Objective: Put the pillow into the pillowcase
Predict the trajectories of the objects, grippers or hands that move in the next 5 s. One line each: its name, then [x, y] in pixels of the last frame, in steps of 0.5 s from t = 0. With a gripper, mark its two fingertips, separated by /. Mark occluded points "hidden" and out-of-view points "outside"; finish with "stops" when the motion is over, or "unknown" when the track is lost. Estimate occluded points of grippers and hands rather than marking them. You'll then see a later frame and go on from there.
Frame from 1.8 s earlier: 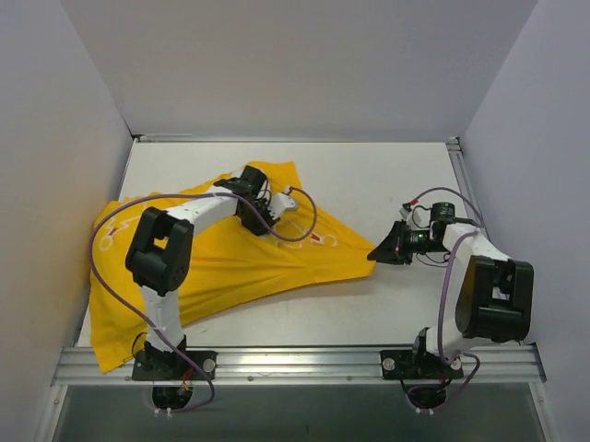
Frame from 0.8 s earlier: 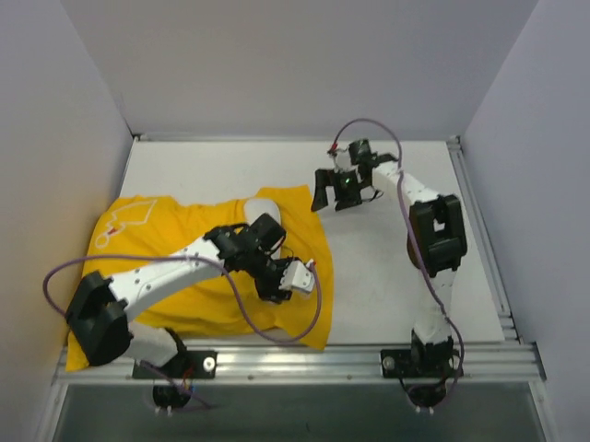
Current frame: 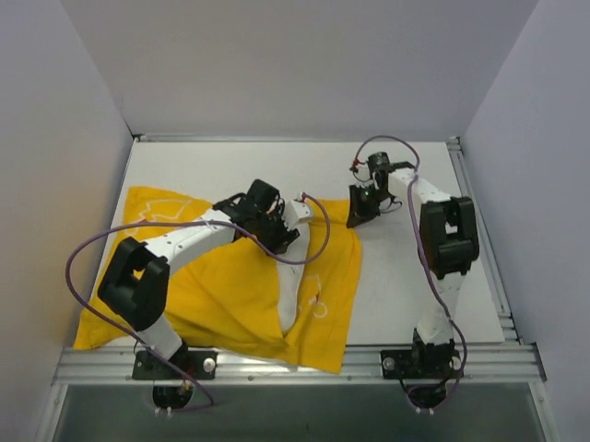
yellow Pikachu pillowcase: [226, 274] [240, 271] [240, 269] [241, 259] [243, 254] [243, 248] [243, 244] [247, 242] [254, 240] [255, 245] [251, 242]
white pillow: [206, 269] [218, 267] [215, 265] [214, 256] [230, 252] [231, 246] [231, 242] stops
robot's left gripper: [279, 237]/[285, 251] [278, 222]/[290, 240] [295, 239]/[315, 260] [290, 237]/[290, 237] [302, 231]/[302, 231] [309, 215]/[309, 215] [305, 209]/[305, 209] [298, 209]/[298, 209] [294, 223]/[294, 223] [312, 250]/[312, 250] [303, 220]/[306, 222]
robot's right gripper: [346, 227]/[348, 227] [360, 224]/[362, 224] [348, 233]/[349, 233] [360, 226]/[362, 226] [356, 200]/[373, 204] [316, 228]/[321, 231] [306, 224]/[317, 228] [345, 227]/[347, 227] [351, 209]/[352, 210] [347, 203]/[349, 205] [341, 214]/[342, 215]

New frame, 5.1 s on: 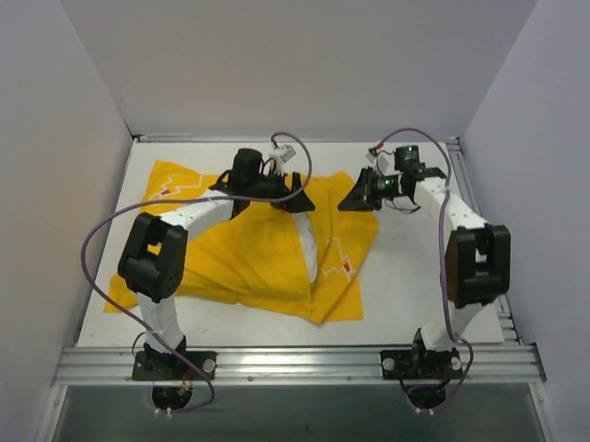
yellow Pikachu pillowcase: [249, 241] [244, 239] [237, 236] [231, 232] [234, 232] [236, 230] [234, 230] [235, 229] [238, 228] [245, 230] [247, 232]
robot's left gripper: [300, 200]/[315, 207] [302, 238]/[311, 266] [299, 269]/[299, 271] [299, 263]/[299, 263] [298, 260]/[298, 260] [301, 251]/[301, 251] [300, 248]/[300, 248] [299, 245]/[299, 245] [305, 239]/[315, 246] [285, 229]/[296, 241] [291, 242]/[291, 242]
robot's right gripper: [339, 207]/[340, 208] [337, 229]/[343, 233] [336, 254]/[343, 258] [311, 245]/[324, 248] [314, 250]/[319, 252] [332, 240]/[336, 241] [323, 246]/[331, 248] [325, 249]/[327, 250] [322, 239]/[323, 240] [321, 234]/[323, 235] [315, 233]/[316, 234]

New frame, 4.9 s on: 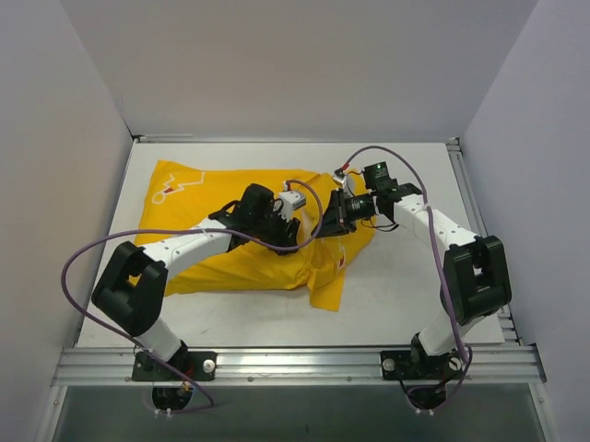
yellow Pikachu pillowcase: [245, 231] [251, 236] [264, 248] [265, 246] [271, 236] [274, 234] stops
white pillow: [232, 230] hidden [237, 241] [238, 240] [247, 234] [251, 232] [251, 232] hidden hidden hidden hidden
robot's left gripper: [287, 239]/[297, 247] [296, 225]/[296, 225] [283, 222]/[292, 233] [211, 258]/[222, 268] [247, 259]/[257, 267] [251, 257]/[262, 265] [251, 256]/[262, 264] [258, 245]/[269, 252] [222, 203]/[241, 215] [152, 293]/[173, 306] [155, 301]/[169, 313]
robot's right gripper: [312, 233]/[313, 234] [305, 227]/[306, 228] [309, 250]/[316, 254] [347, 238]/[362, 236] [337, 217]/[351, 217] [330, 200]/[339, 202] [330, 208]/[332, 208] [303, 212]/[305, 212] [340, 199]/[359, 203] [377, 302]/[401, 283] [378, 296]/[391, 280]

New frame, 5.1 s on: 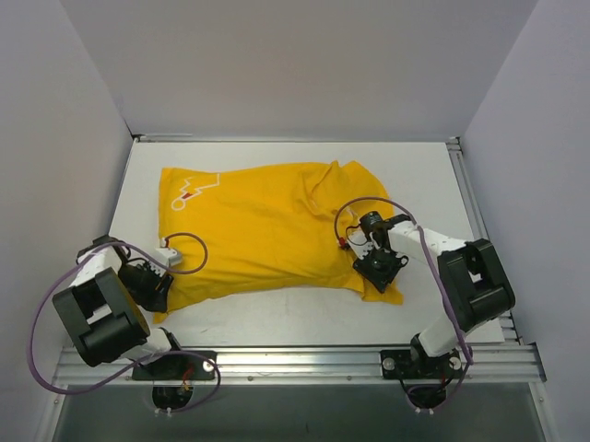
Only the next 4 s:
yellow Pikachu pillowcase: [272, 231] [272, 202] [292, 203] [311, 242] [312, 236] [312, 236] [303, 216] [291, 183] [291, 181]
robot's left gripper: [158, 302]/[167, 310] [143, 232]/[143, 232] [112, 173]/[112, 173] [177, 161]/[177, 161] [141, 146]/[169, 148] [223, 248]/[242, 266] [215, 248]/[238, 256] [190, 197]/[217, 206] [195, 237]/[221, 247]
robot's right gripper: [381, 290]/[387, 282] [405, 227]/[407, 226] [467, 177]/[472, 176] [442, 152]/[445, 151] [423, 169]/[457, 164] [383, 277]/[406, 254] [363, 261]/[386, 245] [371, 222]/[400, 211] [378, 265]/[409, 258]

